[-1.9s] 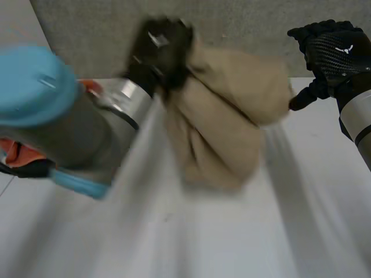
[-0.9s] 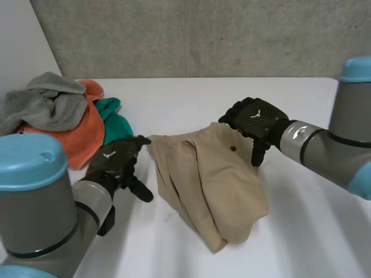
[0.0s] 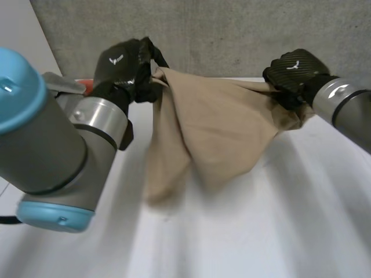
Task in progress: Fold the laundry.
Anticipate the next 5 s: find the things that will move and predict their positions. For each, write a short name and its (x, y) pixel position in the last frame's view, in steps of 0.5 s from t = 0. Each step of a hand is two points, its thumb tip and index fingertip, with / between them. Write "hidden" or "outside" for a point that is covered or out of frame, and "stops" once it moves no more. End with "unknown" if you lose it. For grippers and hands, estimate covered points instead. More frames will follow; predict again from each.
khaki shorts: (213, 125) (194, 159) (187, 166) (185, 154) (187, 140) (192, 126) (193, 127) (192, 137) (192, 144) (207, 166) (219, 194)
left robot hand: (159, 90)/(168, 69) (157, 126)/(164, 85) (139, 215)/(149, 172) (138, 200)/(147, 172) (136, 142)/(144, 121) (132, 74)/(136, 54) (131, 86)/(136, 66) (133, 153)/(140, 131) (133, 200)/(142, 176) (134, 224)/(149, 198) (151, 207)/(168, 172)
right robot hand: (278, 101)/(267, 84) (257, 146)/(241, 106) (275, 193)/(250, 163) (272, 177)/(251, 157) (270, 137)/(255, 111) (273, 90)/(264, 52) (274, 97)/(265, 60) (274, 140)/(261, 113) (276, 173)/(260, 155) (307, 189)/(289, 172) (316, 197)/(295, 178)

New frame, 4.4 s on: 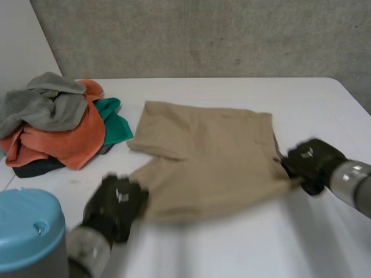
khaki shorts: (204, 159) (219, 194) (219, 194) (218, 193) (215, 169) (215, 155) (227, 158) (230, 160) (218, 167) (217, 170) (216, 171)
left robot hand: (129, 231)/(145, 206) (151, 197)/(168, 166) (151, 248)/(168, 197) (156, 240)/(169, 207) (158, 162)/(167, 144) (160, 112)/(168, 80) (159, 127)/(169, 78) (152, 144)/(163, 87) (151, 130)/(160, 68) (193, 182)/(204, 136) (193, 171)/(215, 114)
right robot hand: (305, 188)/(288, 170) (317, 196)/(297, 178) (310, 197)/(289, 178) (309, 193)/(289, 174) (292, 152)/(277, 133) (282, 135)/(268, 101) (306, 146)/(294, 115) (280, 168)/(262, 149) (223, 160)/(185, 115) (248, 177)/(227, 134) (264, 183)/(253, 136)

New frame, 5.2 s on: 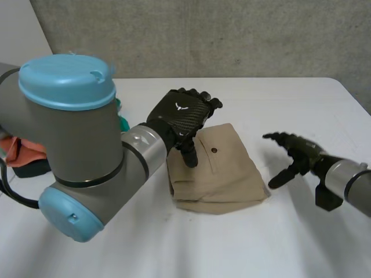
khaki shorts: (216, 171) (238, 159) (271, 144) (339, 116) (350, 115) (350, 118) stops
gray towel: (43, 105) (43, 105) (43, 105) (43, 105) (43, 105) (42, 105) (69, 103) (168, 108) (171, 155) (173, 171) (206, 145)
left robot hand: (192, 166)/(220, 105) (192, 162)/(219, 99) (198, 157)/(224, 93) (221, 152)/(251, 82) (190, 118)/(212, 46) (134, 93)/(145, 33) (85, 102)/(91, 84) (177, 96)/(187, 66) (141, 123)/(159, 76) (118, 143)/(131, 115) (112, 128)/(123, 108)
right robot hand: (271, 185)/(264, 136) (275, 160)/(271, 129) (277, 140)/(275, 123) outside outside (321, 122)/(308, 68) (289, 173)/(261, 118) (294, 173)/(270, 118) (283, 193)/(260, 136) (261, 191)/(246, 162) (296, 133)/(285, 118)

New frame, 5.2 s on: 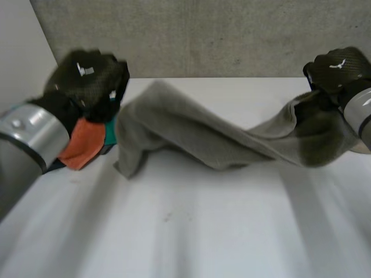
gray towel: (225, 131) (225, 170) (213, 176) (220, 167) (234, 141) (212, 126) (190, 112) (197, 81) (211, 47) (215, 89) (228, 130)
left robot hand: (111, 116)/(123, 94) (157, 117)/(170, 89) (150, 208)/(174, 168) (144, 183)/(157, 165) (133, 131)/(145, 113) (134, 79)/(147, 65) (136, 27)/(149, 17) outside outside (125, 119)/(131, 104) (120, 125)/(125, 110)
right robot hand: (322, 103)/(310, 87) (304, 107)/(294, 93) (297, 147)/(287, 134) (305, 145)/(295, 130) (314, 103)/(304, 91) (293, 136)/(285, 121) (271, 169)/(265, 151) (293, 124)/(288, 106) (327, 60)/(322, 41) (317, 98)/(307, 81) (317, 166)/(313, 152)

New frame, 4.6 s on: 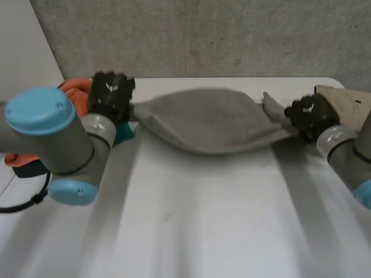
gray towel: (213, 120) (232, 132) (227, 152) (228, 166) (226, 170) (226, 169) (251, 173) (247, 178) (220, 180) (214, 179) (203, 180)
left robot hand: (125, 119)/(131, 104) (119, 127)/(124, 112) (95, 187)/(106, 166) (110, 168)/(116, 152) (124, 162)/(129, 147) (123, 155)/(132, 103) (118, 159)/(127, 103) (113, 164)/(123, 104) (128, 168)/(142, 108) (145, 167)/(160, 107) (146, 160)/(160, 96)
right robot hand: (303, 137)/(290, 120) (321, 173)/(319, 160) (369, 177)/(351, 159) (333, 154)/(319, 139) (299, 138)/(285, 123) (332, 161)/(309, 118) outside outside (221, 209)/(192, 178) (247, 193)/(222, 156) (223, 178)/(200, 138)

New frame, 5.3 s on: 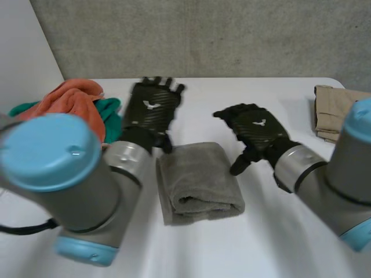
gray towel: (198, 184) (198, 184) (198, 184) (197, 182) (196, 177) (194, 172) (261, 90) (328, 101) (356, 107) stops
left robot hand: (168, 152)/(182, 87) (172, 201)/(182, 147) (168, 171)/(187, 108) (166, 176)/(186, 116) (165, 177)/(186, 117) (165, 179)/(185, 118) (170, 161)/(192, 96) (189, 169)/(215, 102) (204, 171)/(235, 101) (161, 137)/(186, 67) (74, 100)/(82, 44)
right robot hand: (233, 172)/(214, 115) (219, 203)/(197, 155) (223, 217)/(193, 164) (216, 213)/(193, 175) (214, 202)/(193, 170) (212, 192)/(194, 165) (272, 94)/(260, 69) outside outside outside (317, 108)/(303, 47)

